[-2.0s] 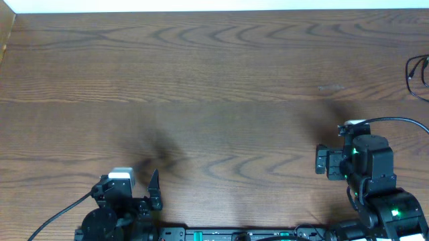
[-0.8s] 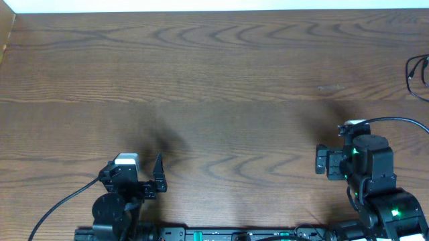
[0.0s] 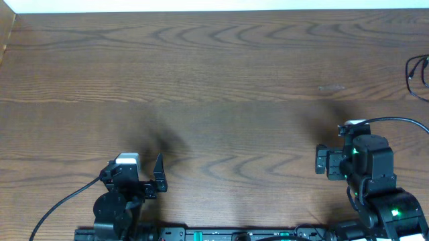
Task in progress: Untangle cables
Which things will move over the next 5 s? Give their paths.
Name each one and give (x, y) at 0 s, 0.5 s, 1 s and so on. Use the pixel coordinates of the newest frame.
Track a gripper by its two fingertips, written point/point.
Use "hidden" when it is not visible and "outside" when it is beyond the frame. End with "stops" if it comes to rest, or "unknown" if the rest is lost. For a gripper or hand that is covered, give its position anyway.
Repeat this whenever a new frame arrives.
robot's left gripper: (124, 154)/(160, 156) (128, 153)/(163, 155) (130, 154)/(164, 156) (131, 156)/(165, 157) (133, 158)/(167, 159) (132, 154)/(166, 155) (130, 144)/(165, 145) (128, 136)/(163, 137) (123, 136)/(158, 136) (119, 137)/(154, 135) (119, 137)/(154, 135)

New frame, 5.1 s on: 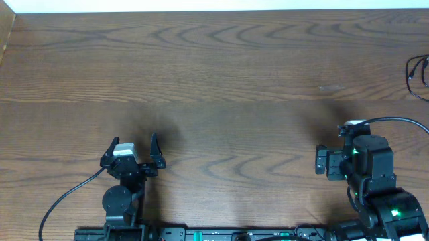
robot's right gripper: (318, 147)/(357, 146) (318, 147)/(357, 146) (321, 147)/(361, 146) (324, 152)/(364, 151) (325, 163)/(365, 162) (324, 163)/(364, 162) (316, 146)/(354, 144) (318, 142)/(356, 142) (320, 137)/(357, 136) (320, 135)/(357, 134) (321, 136)/(360, 133)

